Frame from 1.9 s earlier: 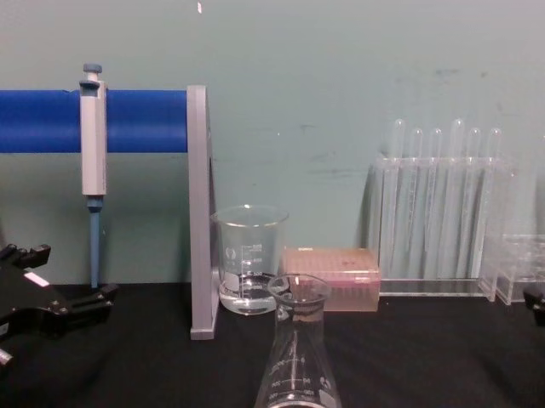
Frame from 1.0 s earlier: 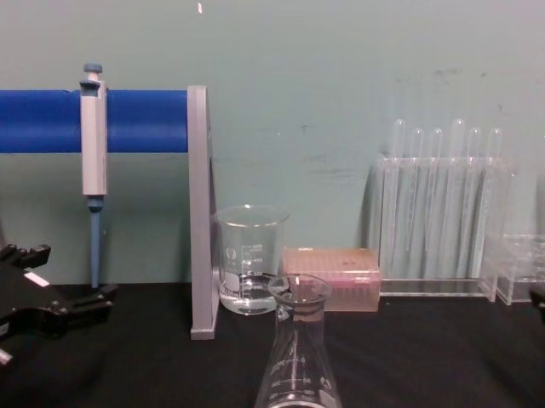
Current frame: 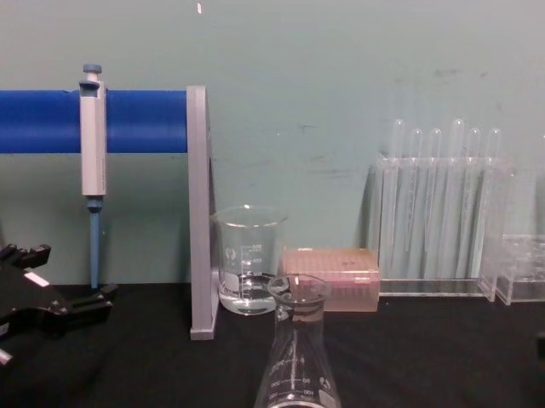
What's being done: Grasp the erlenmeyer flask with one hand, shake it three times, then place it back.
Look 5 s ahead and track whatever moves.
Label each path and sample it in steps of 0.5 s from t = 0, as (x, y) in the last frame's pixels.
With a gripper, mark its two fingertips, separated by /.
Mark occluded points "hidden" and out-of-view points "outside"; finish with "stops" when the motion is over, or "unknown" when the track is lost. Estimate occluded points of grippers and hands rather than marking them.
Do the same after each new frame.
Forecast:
robot's right gripper: outside (473, 355)/(506, 300) (418, 365)/(445, 305) (371, 360)/(396, 300) (331, 352)/(356, 296) (304, 346)/(331, 291) (280, 346)/(307, 292) (265, 334)/(295, 284) (263, 335)/(293, 286) stops

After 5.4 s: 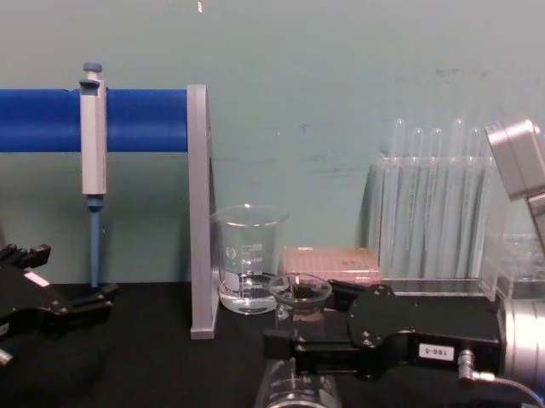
glass erlenmeyer flask: (298, 371) (300, 368) (301, 367) (312, 309) (347, 231) (369, 212) (362, 217) (346, 218) (330, 219) (328, 226) (329, 234)
robot's right gripper: (265, 336)/(294, 290) (271, 324)/(287, 299) (272, 322)/(286, 300) (285, 265)/(302, 247) (331, 153)/(353, 143) (356, 144)/(381, 138) (336, 158)/(361, 150) (220, 184)/(246, 170) (276, 161)/(302, 150) (429, 138)/(458, 131) (478, 147)/(509, 141)

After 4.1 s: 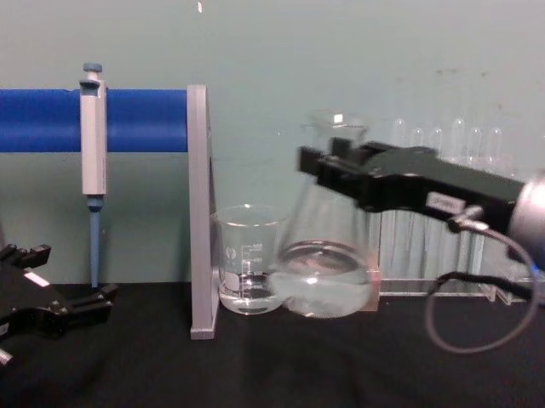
glass erlenmeyer flask: (327, 219) (328, 227) (329, 235) (331, 240) (341, 235) (409, 226) (479, 227) (476, 238) (397, 258) (318, 278) (301, 306)
robot's right gripper: (309, 153)/(336, 144) (456, 138)/(486, 132) (457, 149)/(487, 142) (285, 178)/(312, 168) (257, 185)/(285, 174) (387, 162)/(419, 153) (514, 161)/outside (443, 176)/(476, 168) (302, 200)/(331, 189) (278, 213)/(307, 201) (267, 236)/(293, 221)

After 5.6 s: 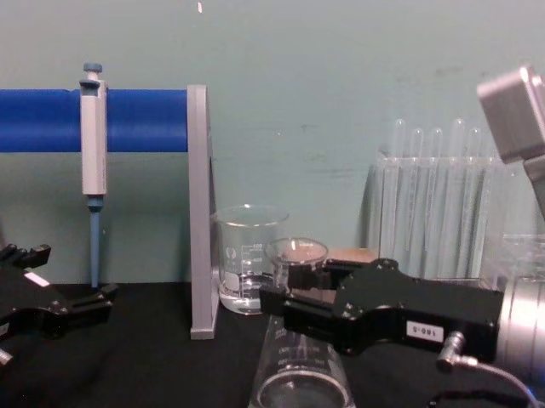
glass erlenmeyer flask: (301, 343) (296, 357) (292, 366) (288, 374) stops
robot's right gripper: (266, 290)/(289, 269) (263, 307)/(285, 286) (258, 318)/(280, 297) (255, 327)/(277, 306) (255, 332)/(277, 312) (255, 334)/(277, 314) (253, 344)/(279, 320) (243, 352)/(290, 308) (243, 350)/(290, 305) (244, 350)/(292, 305) (292, 355)/(336, 312)

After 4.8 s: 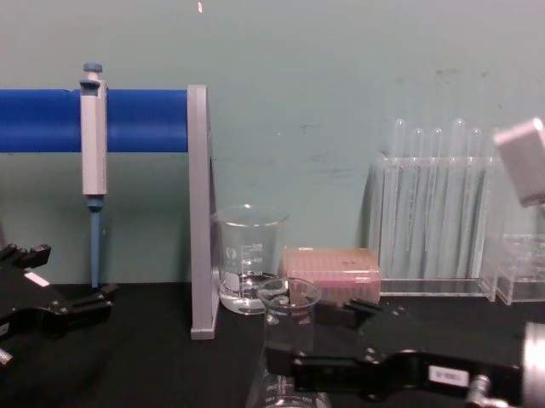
robot's right gripper: (268, 351)/(313, 308) (346, 349)/(388, 311) (394, 264)/(443, 241) (397, 249)/(458, 233) (384, 299)/(445, 282) (387, 311)/(447, 294) stops

